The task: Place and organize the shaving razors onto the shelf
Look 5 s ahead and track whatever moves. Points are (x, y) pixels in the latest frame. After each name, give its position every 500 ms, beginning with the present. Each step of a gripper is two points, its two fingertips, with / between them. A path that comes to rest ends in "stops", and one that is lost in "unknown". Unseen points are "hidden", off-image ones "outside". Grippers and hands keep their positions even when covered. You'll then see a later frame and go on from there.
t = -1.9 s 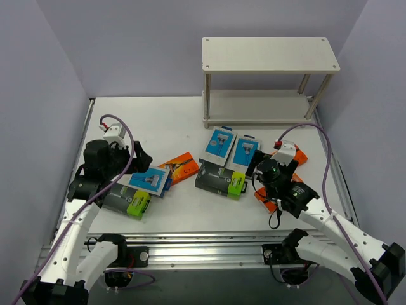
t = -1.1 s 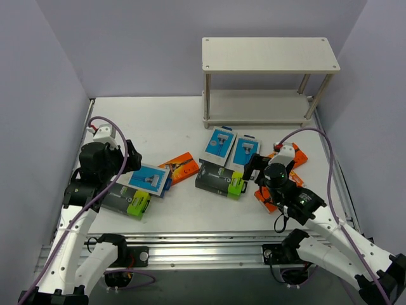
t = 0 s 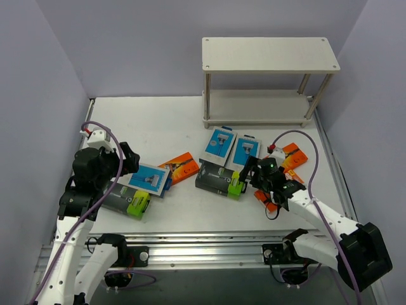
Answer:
orange razor box: (279, 191) (279, 191) (279, 191) (279, 191) (279, 191) (278, 188) (274, 178) (269, 173) stops
orange razor box: (284, 161) (284, 161) (284, 161) (284, 161) (284, 161) (283, 158) (280, 150) (278, 145) stops
blue and white razor pack: (244, 156) (244, 156) (244, 156) (244, 156) (244, 156) (244, 156) (241, 154) (238, 151) stops
robot's left gripper: (116, 158)/(138, 156) (119, 158)/(141, 156) (120, 158)/(142, 157) (121, 158)/(142, 157) (123, 158)/(145, 157) (125, 158)/(146, 157) (125, 158)/(146, 157) (125, 158)/(146, 158) (126, 158)/(147, 158) stops
robot's right gripper: (240, 174)/(262, 181) (235, 179)/(255, 187) (236, 177)/(255, 186) (261, 172)/(278, 187) (276, 172)/(291, 191) (279, 177)/(293, 197) (272, 165)/(286, 182) (256, 172)/(272, 186) (261, 161)/(279, 173) (270, 155)/(292, 164) (274, 146)/(295, 154)

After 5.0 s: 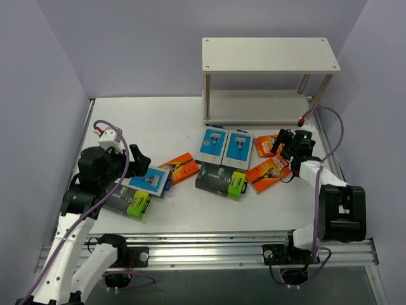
orange razor box: (268, 173) (268, 173) (268, 173) (266, 175) (260, 179) (257, 179) (252, 180) (249, 179) (248, 172) (242, 158) (220, 162)
black and green razor box: (221, 180) (221, 180) (221, 180) (220, 180) (214, 184) (212, 184) (209, 186) stops
robot's right gripper: (275, 146)/(296, 154) (277, 146)/(295, 154) (275, 153)/(289, 160) (274, 156)/(285, 163) (274, 161)/(279, 163) (274, 164)/(276, 165) (271, 164)/(272, 165) (266, 156)/(267, 156) (257, 149)/(259, 150) (247, 138)/(248, 138) (218, 143)/(219, 143)

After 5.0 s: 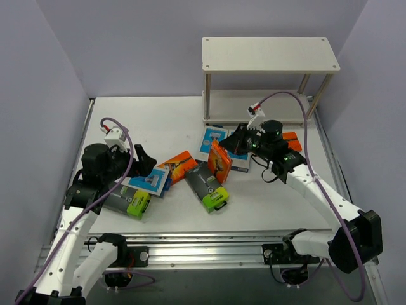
orange razor box: (219, 162) (220, 165) (225, 162) (233, 160) (233, 158) (232, 159) stops
robot's right gripper: (219, 143)/(221, 143) (205, 136)/(206, 136) (217, 137)/(235, 135) (236, 133)/(258, 130) (246, 139)/(264, 141) (239, 145)/(254, 146) (237, 151)/(251, 152) (243, 149)/(247, 149) (245, 146)/(248, 147) (247, 144)/(250, 145) (240, 142)/(242, 142)

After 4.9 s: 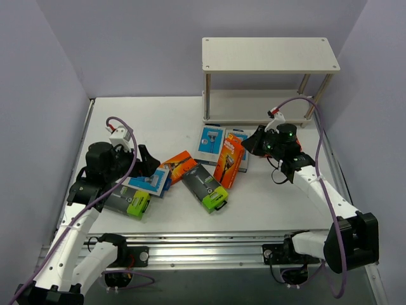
orange razor box: (229, 160) (230, 153) (208, 153) (186, 164) (177, 172) (180, 176) (186, 186) (189, 193) stops
robot's left gripper: (140, 160)/(159, 162) (143, 160)/(161, 162) (155, 157)/(169, 164) (164, 158)/(175, 170) (173, 166)/(175, 173) (176, 172)/(177, 176) (185, 182)/(185, 186) (189, 188)/(189, 191) (190, 190)/(190, 194) (190, 191)/(190, 195) (188, 187)/(190, 195)
robot's right gripper: (241, 143)/(243, 143) (238, 136)/(240, 136) (219, 136)/(220, 135) (200, 145)/(201, 144) (193, 148)/(193, 147) (196, 151)/(202, 143) (210, 156)/(218, 141) (211, 168)/(215, 151) (200, 180)/(202, 164) (196, 181)/(198, 173) (197, 180)/(198, 174)

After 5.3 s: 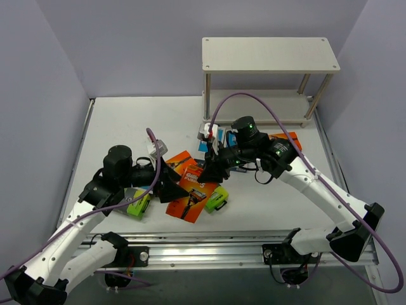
orange razor box: (192, 193) (205, 146) (225, 65) (272, 43) (297, 56) (310, 53) (310, 56) stops
robot's left gripper: (182, 178)/(189, 192) (155, 161)/(172, 171) (144, 157)/(164, 163) (146, 158)/(165, 163) (151, 160)/(170, 166) (153, 161)/(171, 167) (154, 162)/(172, 167) (153, 162)/(171, 166) (153, 163)/(172, 167) stops
robot's right gripper: (198, 179)/(199, 174) (212, 142)/(216, 138) (242, 60)/(246, 62) (286, 46)/(289, 51) (304, 64)/(306, 71) (317, 64)/(317, 70) (317, 61)/(318, 73) (313, 52)/(318, 74) (307, 56)/(317, 79) (302, 55)/(314, 78) (308, 51)/(320, 75)

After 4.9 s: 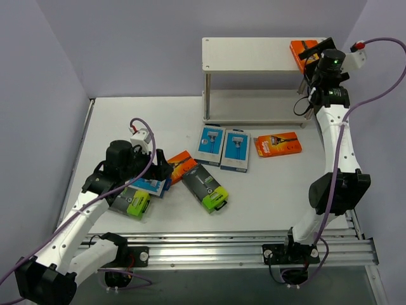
robot's left gripper: (155, 164)/(173, 169) (154, 166)/(172, 170) (152, 164)/(170, 168) (147, 161)/(167, 164) (147, 159)/(167, 163) (146, 159)/(166, 162) (172, 98)/(194, 103) (216, 73)/(234, 75) (232, 90)/(250, 90) (178, 126)/(197, 131) (170, 152)/(188, 157)
robot's right gripper: (306, 51)/(319, 74) (309, 59)/(321, 82) (286, 66)/(302, 85) (278, 77)/(291, 94) (285, 76)/(300, 94) (284, 80)/(300, 97) (280, 117)/(303, 129) (277, 159)/(289, 164) (269, 136)/(284, 142) (257, 73)/(280, 77) (275, 47)/(299, 51)

